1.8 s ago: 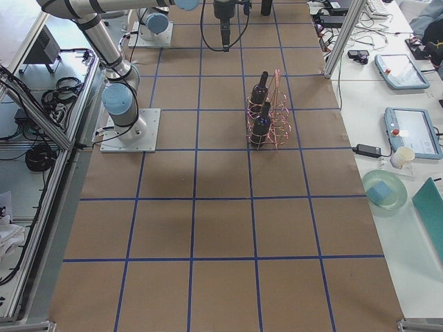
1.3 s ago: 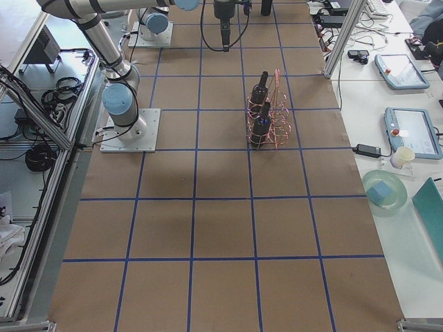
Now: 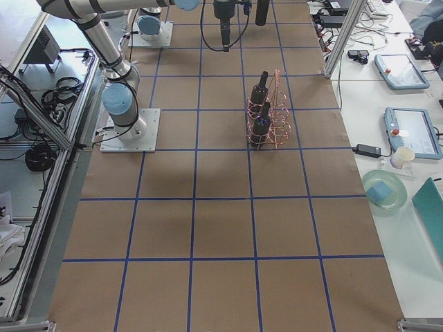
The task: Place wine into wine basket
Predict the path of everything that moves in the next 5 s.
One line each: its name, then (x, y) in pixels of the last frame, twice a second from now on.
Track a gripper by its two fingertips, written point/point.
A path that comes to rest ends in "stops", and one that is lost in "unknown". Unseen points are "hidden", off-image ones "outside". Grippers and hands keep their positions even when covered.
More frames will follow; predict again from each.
dark wine bottle: (262, 8) (253, 21) (245, 34) (237, 45) (235, 46) stops
robot's left gripper: outside (254, 7)/(254, 10) (244, 23)/(244, 27) (240, 29)/(240, 32) (237, 30)/(237, 33) (237, 30)/(237, 35) (240, 14)/(240, 23) outside outside outside outside
robot's right gripper: (226, 40)/(226, 53) (226, 39)/(226, 53) (226, 40)/(226, 53) (226, 40)/(226, 53) (226, 40)/(226, 53) (226, 40)/(226, 53) (226, 39)/(227, 53) (237, 41)/(239, 55) (228, 47)/(230, 60) (225, 42)/(226, 55) (225, 39)/(226, 52)

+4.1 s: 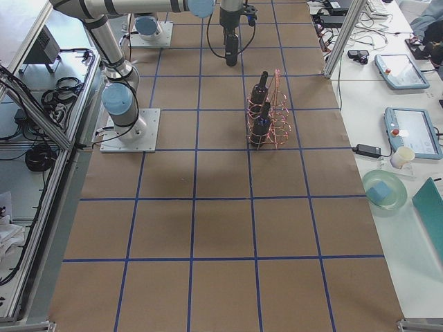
robot's right gripper: (226, 47)/(228, 60) (225, 42)/(226, 55) (225, 39)/(226, 52) (227, 38)/(227, 51) (234, 21)/(233, 34) (232, 14)/(230, 25) (228, 18)/(226, 29) (230, 23)/(228, 34) (232, 26)/(231, 36) (233, 27)/(232, 36) (232, 30)/(232, 36)

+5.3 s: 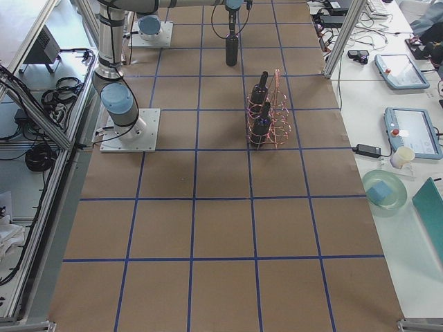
dark wine bottle: (232, 48) (231, 53) (231, 58) (230, 63) (240, 72) (251, 81) (262, 90) (264, 93) (264, 95) stops
robot's right gripper: (233, 31)/(232, 36) (234, 29)/(234, 33) (235, 33)/(235, 37) (233, 42)/(233, 46) (240, 56)/(241, 61) (254, 65)/(255, 70) (265, 69)/(266, 74) (266, 72)/(267, 78) (268, 75)/(269, 80) stops

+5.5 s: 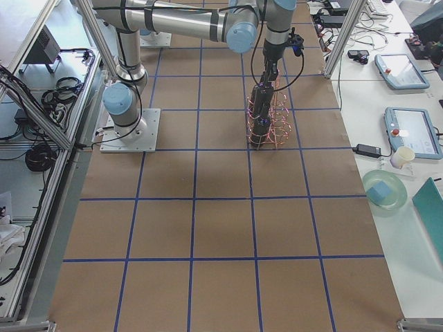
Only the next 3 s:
dark wine bottle: (263, 100) (262, 105) (261, 109) stops
robot's right gripper: (267, 81)/(268, 86) (265, 89)/(266, 94) (265, 94)/(266, 99) (264, 95)/(265, 101) (267, 81)/(270, 95) (250, 41)/(253, 55) (239, 31)/(242, 43)

